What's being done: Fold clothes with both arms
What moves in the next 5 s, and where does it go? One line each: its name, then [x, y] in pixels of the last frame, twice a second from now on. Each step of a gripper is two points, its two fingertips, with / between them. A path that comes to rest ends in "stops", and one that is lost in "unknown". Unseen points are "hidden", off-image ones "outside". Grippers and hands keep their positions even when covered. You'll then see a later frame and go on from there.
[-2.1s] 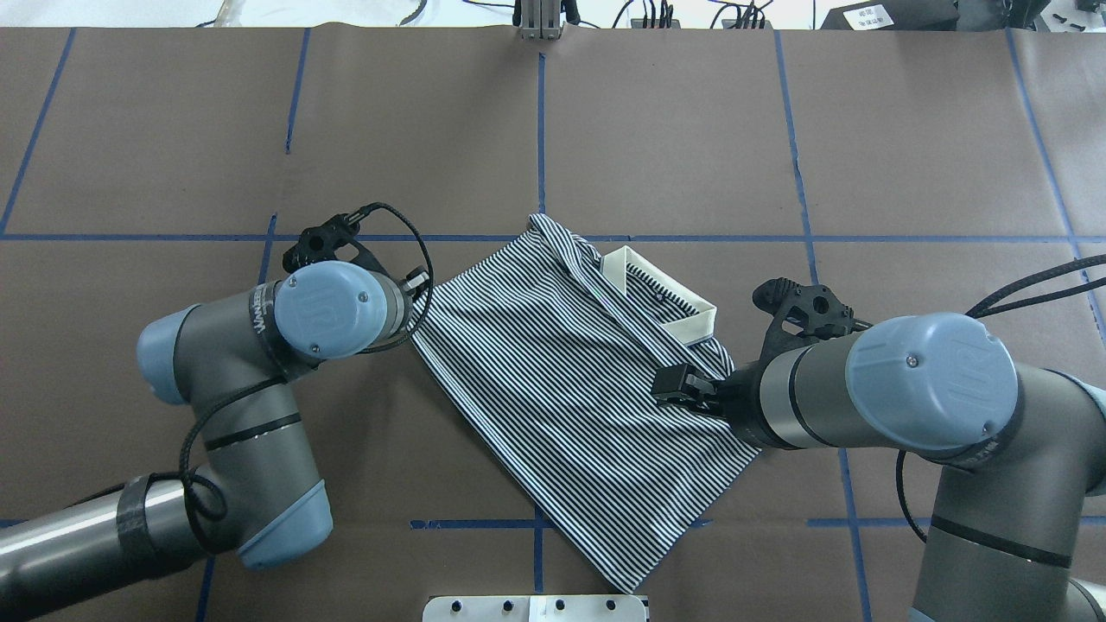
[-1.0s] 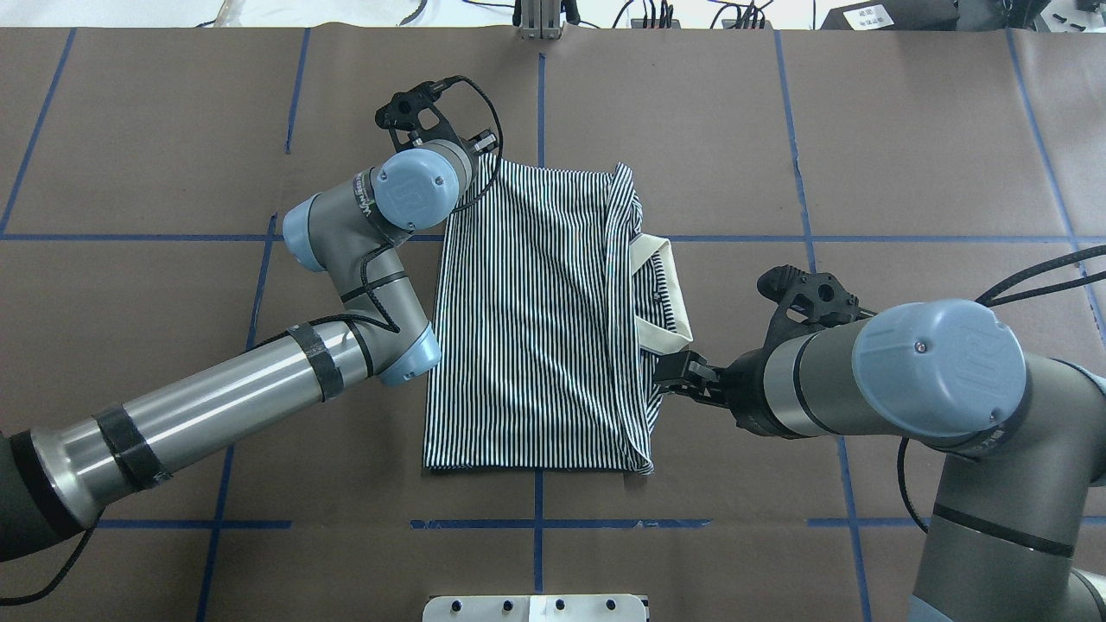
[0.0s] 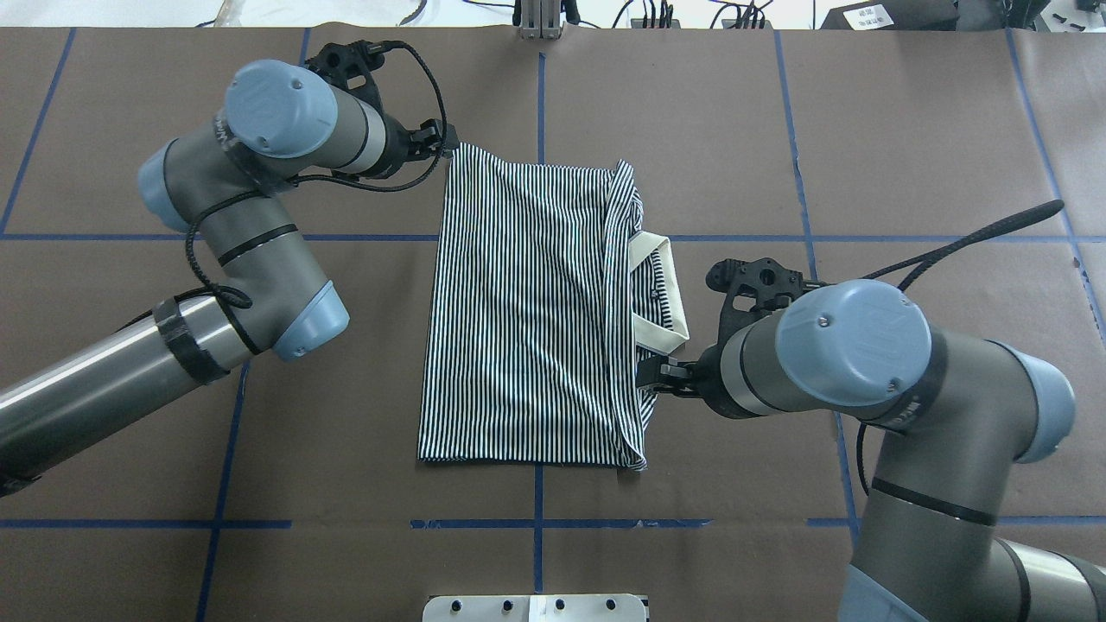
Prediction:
robot's left gripper: [388, 171]/[446, 152] [359, 197]/[425, 181] stops
robot's right gripper: [652, 385]/[726, 397] [613, 384]/[684, 389] [609, 429]/[678, 431] [617, 444]/[684, 443] [626, 452]/[693, 450] [651, 444]/[718, 441] [686, 432]/[756, 427] [624, 363]/[693, 356] [600, 349]/[663, 342] [616, 358]/[679, 351] [628, 360]/[691, 351]

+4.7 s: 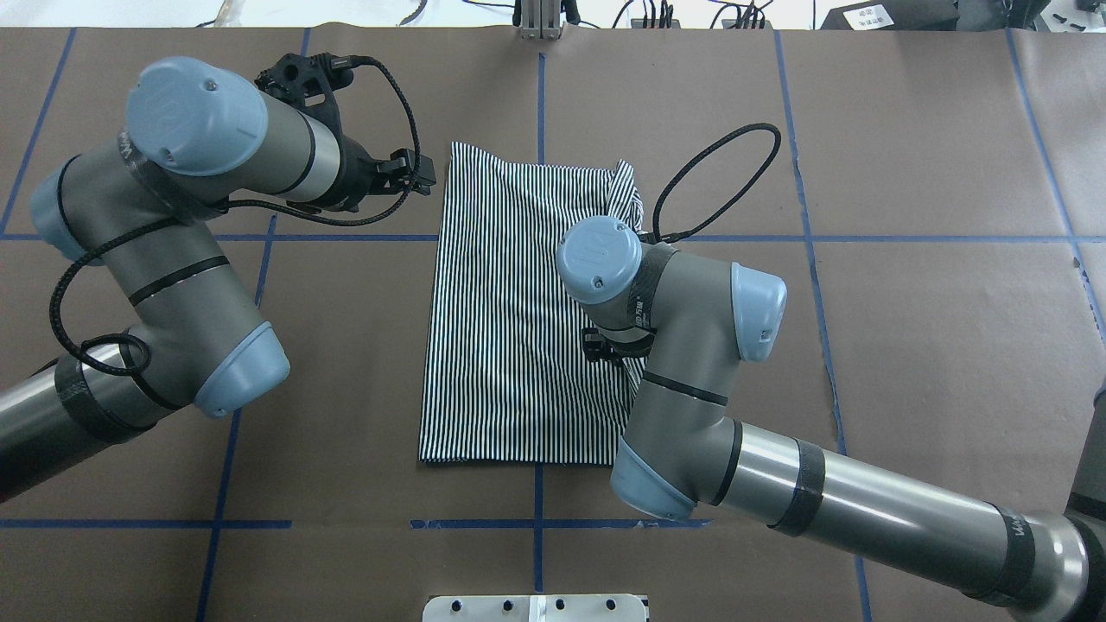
striped shirt with cream collar: [541, 313] [543, 313] [544, 313] [544, 313] [544, 313] [544, 313] [544, 313] [552, 311] [578, 304] [588, 303] [589, 302]
robot's left gripper: [359, 203]/[424, 187] [361, 202]/[426, 186] [361, 202]/[426, 186] [361, 203]/[427, 188] [361, 206]/[426, 192] [360, 207]/[424, 194] [356, 213]/[420, 200] [357, 213]/[421, 200] [360, 212]/[424, 199] [364, 214]/[427, 201] [368, 250]/[431, 228]
robot's right gripper: [621, 360]/[684, 353] [647, 357]/[710, 346] [708, 351]/[774, 338] [656, 294]/[722, 282] [587, 257]/[648, 245] [596, 263]/[654, 251] [611, 268]/[669, 255] [634, 267]/[692, 253] [705, 250]/[763, 230] [730, 231]/[789, 210] [704, 210]/[768, 193]

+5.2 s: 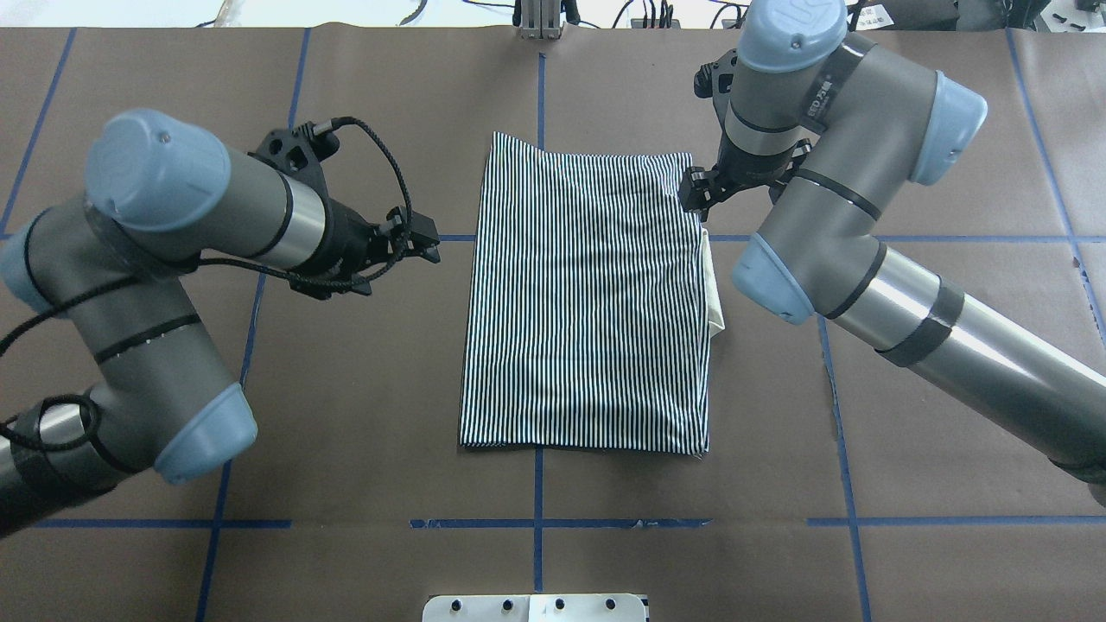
robot's left gripper: [375, 289]/[437, 260] [429, 428]/[487, 388] [437, 442]/[492, 401] [441, 441]/[495, 401] [449, 441]/[501, 403] [452, 449]/[501, 413] [451, 452]/[499, 417] [459, 448]/[494, 422] [470, 441]/[488, 428] [481, 433]/[483, 433] [483, 434]/[485, 433]
robot's right gripper: [704, 218]/[770, 202] [709, 237]/[780, 230] [704, 237]/[775, 233] [703, 237]/[774, 233] [704, 236]/[775, 233] [704, 236]/[776, 233] [705, 236]/[777, 232] [706, 235]/[778, 232] [708, 234]/[779, 231] [710, 234]/[782, 232] [693, 260]/[766, 272]

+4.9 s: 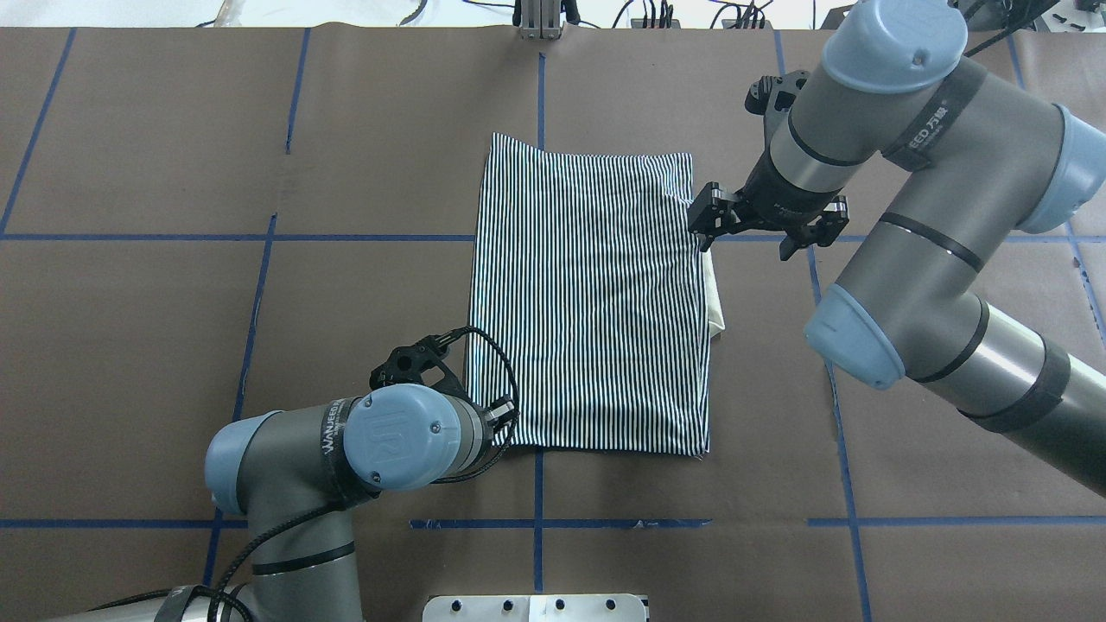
robot's right gripper: [703, 248]/[776, 255] [653, 307]/[725, 332] [624, 357]/[687, 396] [625, 369]/[682, 405] [635, 372]/[691, 408] [640, 382]/[696, 418] [646, 389]/[701, 424] [648, 394]/[693, 422] [651, 398]/[688, 420] [648, 400]/[682, 421] [654, 403]/[672, 413]

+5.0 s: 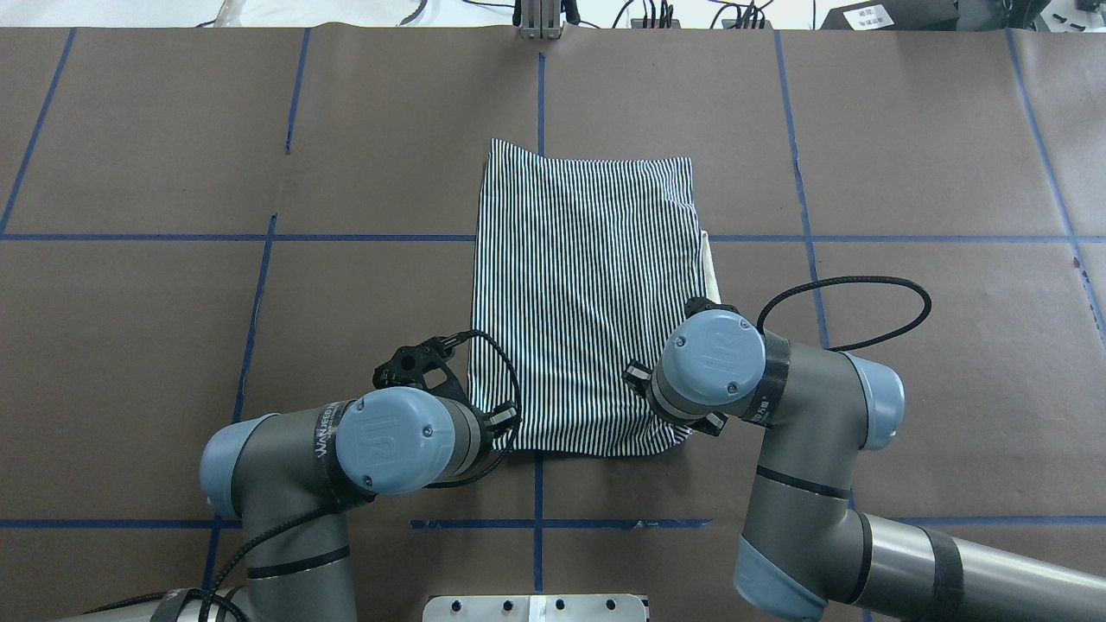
striped shirt with cream collar: [589, 308] [589, 308] [585, 318] [571, 346] [567, 348] [574, 311] [574, 303] [573, 291] [570, 278] stops
robot's left gripper: [485, 436]/[486, 435] [486, 436]/[487, 435] [493, 445]/[494, 444] [489, 505]/[491, 504] [472, 462]/[474, 461] [466, 335]/[468, 333] [474, 302]/[475, 301] [467, 266]/[471, 263] [403, 147]/[446, 115] [381, 145]/[434, 110] [313, 183]/[372, 158]
robot's right gripper: [655, 403]/[671, 413] [660, 405]/[663, 407] [651, 402]/[655, 404] [637, 435]/[641, 438] [638, 394]/[641, 397] [639, 305]/[642, 307] [623, 261]/[626, 263] [622, 230]/[625, 232] [621, 143]/[657, 165] [641, 107]/[695, 134] [716, 115]/[776, 130]

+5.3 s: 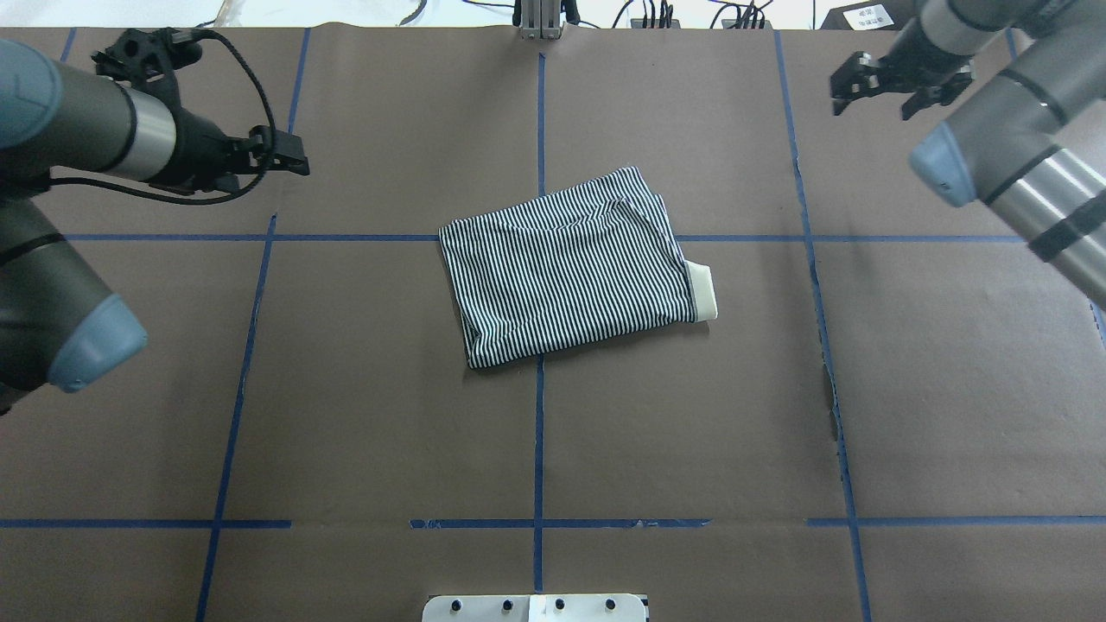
robot's left gripper: [237, 184]/[301, 167] [19, 137]/[90, 147] outside outside outside outside outside outside stops
robot's right gripper: [843, 112]/[906, 115] [1094, 151]/outside outside outside outside outside outside outside outside outside outside

